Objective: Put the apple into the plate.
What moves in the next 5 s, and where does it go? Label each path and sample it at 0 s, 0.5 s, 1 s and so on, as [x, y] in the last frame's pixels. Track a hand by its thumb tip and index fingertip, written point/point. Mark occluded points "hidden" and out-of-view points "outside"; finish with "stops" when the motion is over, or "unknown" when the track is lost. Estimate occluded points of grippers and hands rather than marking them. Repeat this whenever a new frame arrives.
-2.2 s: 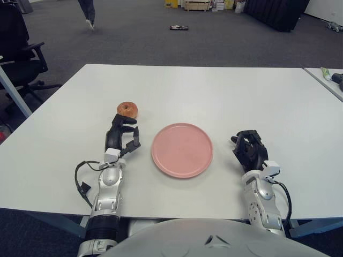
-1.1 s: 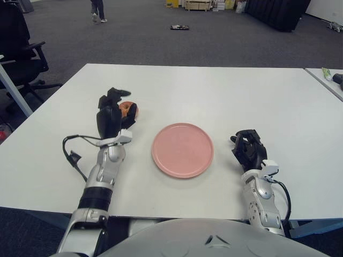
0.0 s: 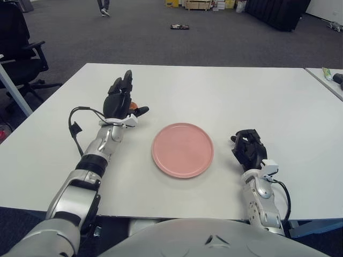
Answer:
red apple: [128, 111] [128, 111] [128, 111] [128, 111] [129, 110] [133, 110] [138, 109] [141, 110] [141, 109] [141, 109] [138, 109]
left robot hand: [148, 109]/[129, 71] [145, 115]/[129, 81] [141, 120]/[125, 88] [138, 121]/[122, 91] [139, 121]/[126, 91] [142, 120]/[132, 90] [148, 120]/[144, 90] [151, 122]/[153, 92] [152, 123]/[154, 96] [150, 120]/[153, 99] [146, 119]/[148, 101]
right robot hand: [240, 135]/[236, 134] [240, 135]/[236, 134] [240, 136]/[237, 134] [241, 136]/[238, 134] [242, 136]/[239, 135] [243, 137]/[240, 135] [244, 137]/[240, 136] [244, 138]/[241, 136] [244, 138]/[241, 136] [246, 138]/[242, 136] [247, 138]/[244, 137]

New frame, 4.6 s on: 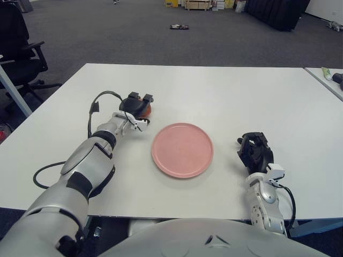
red apple: [141, 109] [137, 110] [133, 110] [132, 111] [132, 111] [133, 107] [134, 103] [138, 93] [148, 94] [163, 111] [180, 135]
left robot hand: [149, 120]/[153, 100] [145, 118]/[147, 101] [141, 116]/[143, 103] [141, 115]/[141, 102] [140, 113]/[140, 101] [141, 110]/[140, 97] [142, 107]/[141, 92] [146, 100]/[147, 82] [156, 104]/[159, 84] [168, 124]/[177, 107] [180, 150]/[197, 139]

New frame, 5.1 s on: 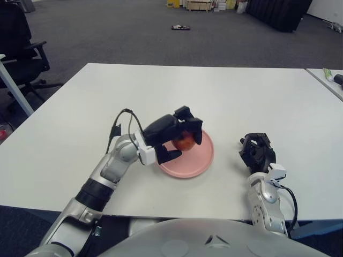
red apple: [183, 138] [185, 143] [183, 140] [182, 138] [181, 138] [181, 139] [178, 140] [173, 137] [169, 134] [167, 131] [169, 130]
left robot hand: [181, 153]/[199, 143] [183, 157]/[201, 153] [181, 154]/[198, 151] [179, 151]/[196, 148] [180, 153]/[199, 143] [182, 158]/[207, 135] [176, 154]/[202, 126] [165, 137]/[184, 110] [155, 121]/[166, 95] [145, 110]/[152, 90] [140, 114]/[146, 106]

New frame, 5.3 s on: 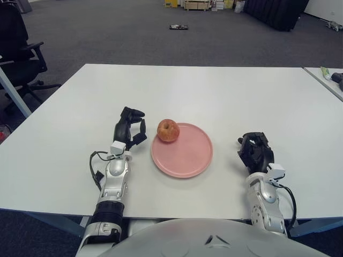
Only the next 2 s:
left robot hand: [143, 119]/[144, 115] [143, 127]/[143, 122] [143, 128]/[143, 123] stops

